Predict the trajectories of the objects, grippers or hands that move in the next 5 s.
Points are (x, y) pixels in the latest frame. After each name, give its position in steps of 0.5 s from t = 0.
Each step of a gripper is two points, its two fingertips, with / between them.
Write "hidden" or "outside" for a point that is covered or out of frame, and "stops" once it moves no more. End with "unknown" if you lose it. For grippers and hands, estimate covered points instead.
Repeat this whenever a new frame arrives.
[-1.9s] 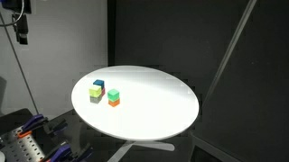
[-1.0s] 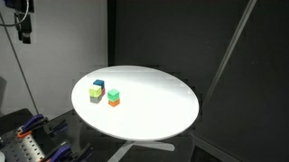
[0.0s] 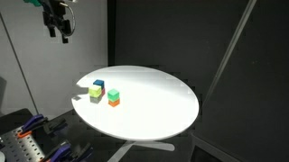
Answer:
gripper: (65, 43)/(54, 38) (77, 50)/(66, 44) (87, 59)/(76, 53) (95, 69)/(84, 64) (96, 76)/(85, 71) (96, 76)/(85, 71) (97, 78)/(86, 73) (99, 82)/(88, 78) (99, 85)/(88, 81) (100, 86)/(89, 82) (100, 87)/(89, 83)

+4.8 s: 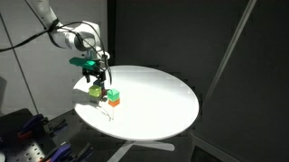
yellow-green cube: (95, 91) (95, 91) (95, 91) (95, 91) (95, 91) (95, 90) (95, 88) (98, 85) (104, 85) (108, 86) (110, 87)
gripper: (100, 86)/(89, 83) (99, 87)/(88, 84) (100, 89)/(89, 85) (100, 90)/(89, 86) (99, 91)/(92, 89) (98, 91)/(92, 88) (97, 88)/(91, 85) (100, 84)/(94, 81) (107, 84)/(102, 82) (110, 85)/(105, 83) (113, 86)/(108, 84)

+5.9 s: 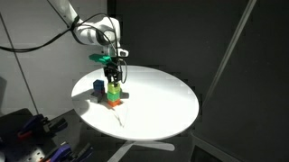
gripper: (116, 87)/(110, 85) (117, 88)/(109, 84) (116, 86)/(107, 82) (112, 81)/(102, 77) (106, 77)/(94, 74) (104, 77)/(91, 74) stops

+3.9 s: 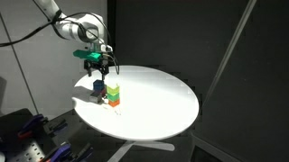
gripper: (103, 80)/(91, 77) (104, 79)/(92, 76) (104, 78)/(92, 75) (103, 81)/(92, 77) (103, 81)/(92, 78) (104, 81)/(93, 78) (105, 83)/(94, 80) (105, 83)/(94, 80) (105, 84)/(94, 81) (103, 85)/(97, 83) (104, 83)/(98, 81)

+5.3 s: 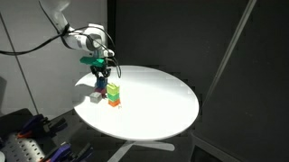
blue cube: (102, 82) (101, 81) (99, 81) (97, 84) (96, 87) (95, 90) (95, 90) (93, 95) (94, 105) stops
gripper: (105, 82)/(99, 80) (105, 80)/(98, 79) (103, 81)/(96, 79) (100, 83)/(93, 82) (99, 87)/(92, 85) (99, 88)/(92, 87) (99, 89)/(92, 88) (99, 90)/(91, 88) (101, 89)/(89, 87) (101, 88)/(89, 86) (104, 82)/(92, 80)

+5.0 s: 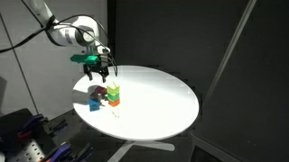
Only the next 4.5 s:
gripper: (104, 82)/(92, 80) (107, 80)/(97, 77) (110, 79)/(101, 76) (110, 79)/(102, 75) (111, 80)/(104, 75) (115, 82)/(107, 76) (118, 84)/(109, 78) (118, 86)/(109, 80) (118, 87)/(109, 82) (118, 89)/(108, 83)

